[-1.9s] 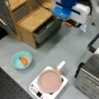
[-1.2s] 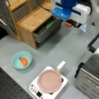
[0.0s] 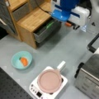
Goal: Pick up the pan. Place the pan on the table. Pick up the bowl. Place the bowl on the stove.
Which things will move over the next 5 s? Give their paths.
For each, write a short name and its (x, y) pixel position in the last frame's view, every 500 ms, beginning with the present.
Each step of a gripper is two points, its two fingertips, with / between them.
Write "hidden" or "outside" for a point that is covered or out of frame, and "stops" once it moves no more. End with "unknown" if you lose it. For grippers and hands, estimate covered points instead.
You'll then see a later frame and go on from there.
gripper: (61, 22)/(74, 28) (60, 26)/(72, 32) (59, 29)/(72, 36) (58, 35)/(71, 42) (57, 37)/(70, 44) (57, 43)/(70, 50) (57, 48)/(71, 55) (57, 51)/(70, 58) (57, 54)/(69, 61) (55, 57)/(67, 64) (54, 58)/(66, 65)

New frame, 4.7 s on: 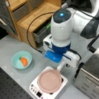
pink pan with white handle: (50, 80) (50, 80) (50, 80) (50, 80) (50, 80) (50, 80) (50, 80) (50, 79) (49, 79) (49, 78) (47, 76)
gripper: (55, 58)/(67, 65) (54, 59)/(65, 66) (53, 62)/(64, 69) (53, 62)/(64, 70) (54, 62)/(65, 70) (54, 62)/(65, 70) (55, 63)/(66, 69) (58, 65)/(62, 68) (59, 66)/(61, 67) (58, 65)/(61, 67) (57, 62)/(60, 64)

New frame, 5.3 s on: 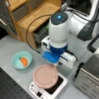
pink pan with white handle: (47, 75) (48, 69) (50, 63) (55, 58) (59, 53) (62, 52) (64, 51) (64, 51) (65, 52) (65, 54) (65, 55)
gripper: (57, 61)/(59, 63) (57, 55)/(60, 57) (59, 50)/(62, 51) (63, 45)/(66, 46) (67, 41)/(69, 43) (69, 39)/(72, 41) (71, 39)/(73, 40) (71, 39)/(73, 40) (71, 41)/(74, 42) (71, 43)/(73, 44) (71, 43)/(74, 44)

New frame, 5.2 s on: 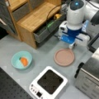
gripper: (71, 43)/(74, 44) (67, 42)/(77, 46) (67, 42)/(77, 47) (66, 42)/(77, 47) (65, 40)/(76, 46) (63, 37)/(75, 42) (60, 34)/(71, 39) (54, 33)/(66, 39) (46, 33)/(58, 39) (37, 34)/(49, 41) (29, 38)/(40, 44)

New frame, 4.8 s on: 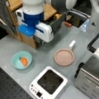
gripper: (31, 36)/(42, 43) (26, 39)/(38, 46) (20, 42)/(32, 48) (13, 41)/(25, 46) (9, 42)/(20, 48) (10, 45)/(20, 50) (8, 48)/(18, 53) (8, 49)/(17, 55) (7, 48)/(17, 54) (8, 48)/(18, 53) (10, 49)/(20, 54)

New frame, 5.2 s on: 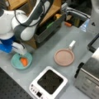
teal bowl: (22, 60) (22, 60) (22, 60) (22, 60) (22, 60) (21, 59) (21, 59) (21, 58) (22, 58) (22, 58) (23, 59)
orange toy carrot: (24, 62) (25, 62) (25, 62) (25, 62) (25, 62) (25, 61) (26, 61) (26, 61) (27, 60) (27, 61) (28, 62)
gripper: (11, 49)/(20, 54) (11, 52)/(20, 57) (11, 53)/(20, 58) (11, 53)/(20, 58) (11, 53)/(20, 58) (14, 55)/(18, 57) (15, 56)/(16, 56) (15, 56)/(16, 56) (15, 55)/(16, 55) (15, 54)/(16, 54) (15, 56)/(16, 56)

